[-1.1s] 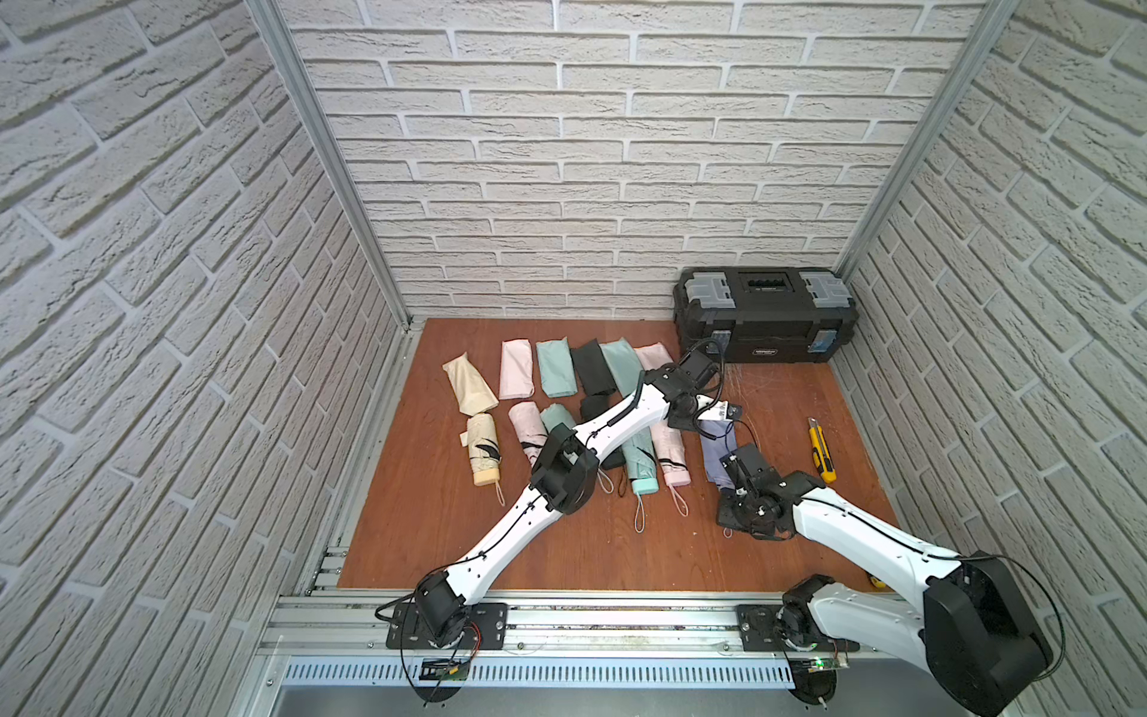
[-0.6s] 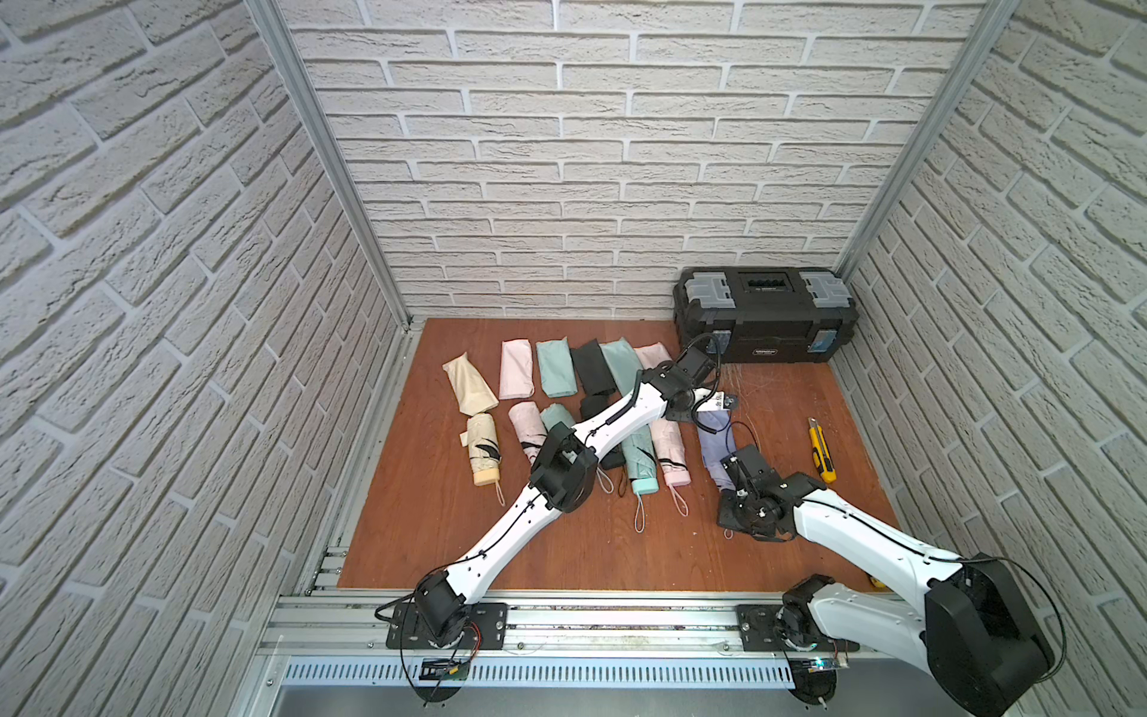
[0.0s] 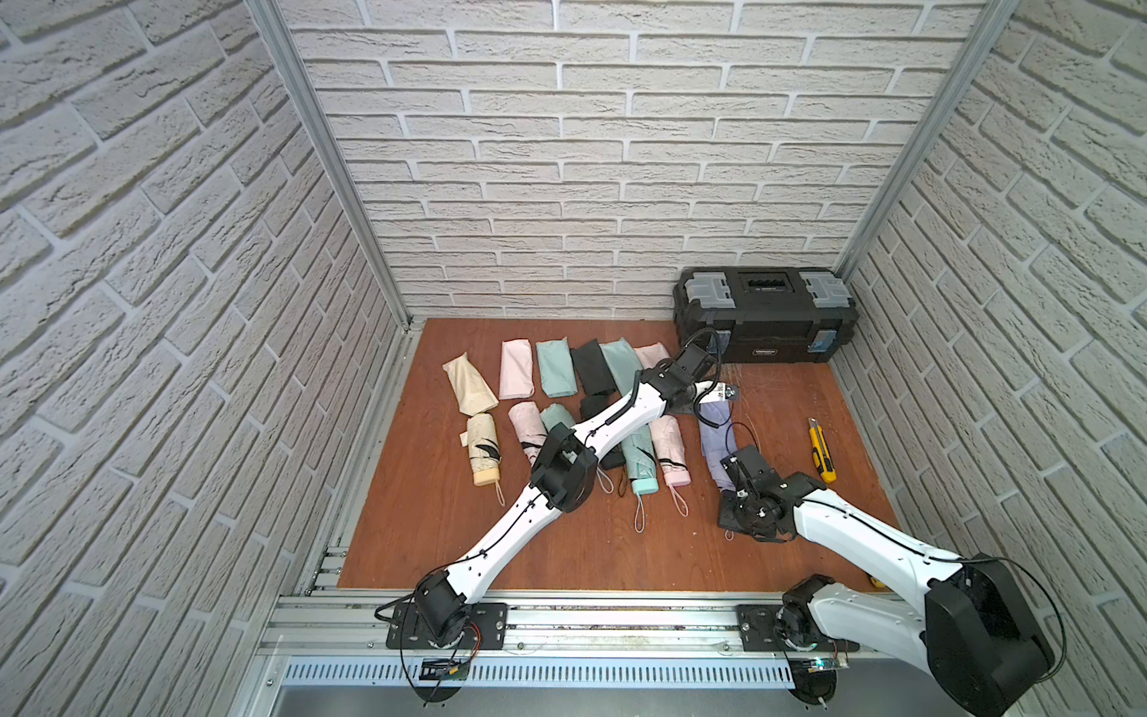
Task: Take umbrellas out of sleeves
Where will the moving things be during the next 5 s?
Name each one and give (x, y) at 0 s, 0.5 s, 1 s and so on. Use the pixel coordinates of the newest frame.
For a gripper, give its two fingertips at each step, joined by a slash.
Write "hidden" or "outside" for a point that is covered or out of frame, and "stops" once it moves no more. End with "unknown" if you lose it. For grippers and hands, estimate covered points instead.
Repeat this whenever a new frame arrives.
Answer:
lavender umbrella sleeve: (715, 428) (713, 421) (711, 412) stops
robot's left gripper: (692, 389)/(692, 390) (691, 382)/(691, 383) (691, 371)/(691, 371) (694, 361)/(694, 362) (692, 340)/(699, 373) (674, 354)/(688, 390) (656, 343)/(689, 374) (630, 374)/(668, 404) (614, 404)/(649, 436) (611, 400)/(647, 432) (573, 394)/(613, 419)
robot's right gripper: (730, 521)/(730, 521) (731, 523)/(732, 523) (732, 523)/(733, 524) (732, 524)/(733, 524) (732, 524)/(733, 524) (726, 507)/(739, 510) (711, 481)/(758, 487) (713, 469)/(759, 474) (699, 474)/(740, 478) (689, 464)/(726, 473) (698, 444)/(738, 453)

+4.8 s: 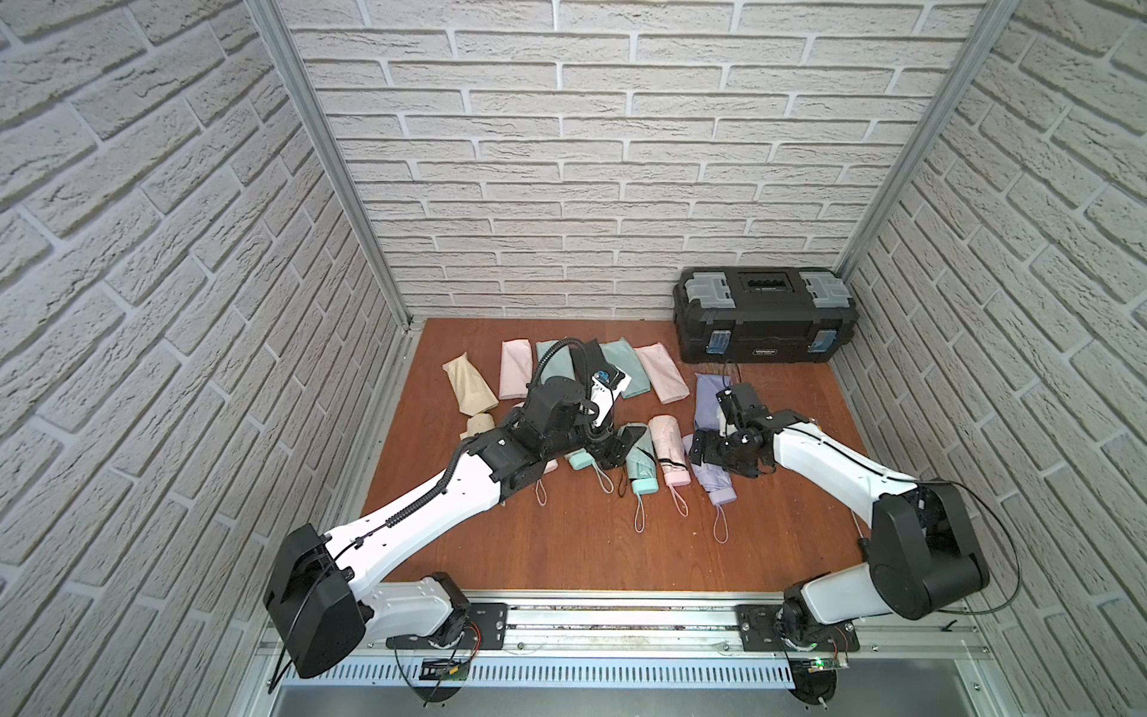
robot's left gripper: (605, 398)/(641, 428) (498, 398)/(544, 405) (425, 424)/(472, 413) (435, 424)/(480, 419) (434, 424)/(479, 422) (431, 430)/(475, 426) (436, 419)/(479, 416) (440, 419)/(481, 417) (441, 419)/(482, 417) stops
robot's right gripper: (689, 457)/(727, 466) (723, 418)/(769, 427) (748, 421)/(797, 427) (739, 418)/(786, 422) (732, 413)/(778, 414) (731, 413)/(776, 414) (720, 421)/(763, 417) stops

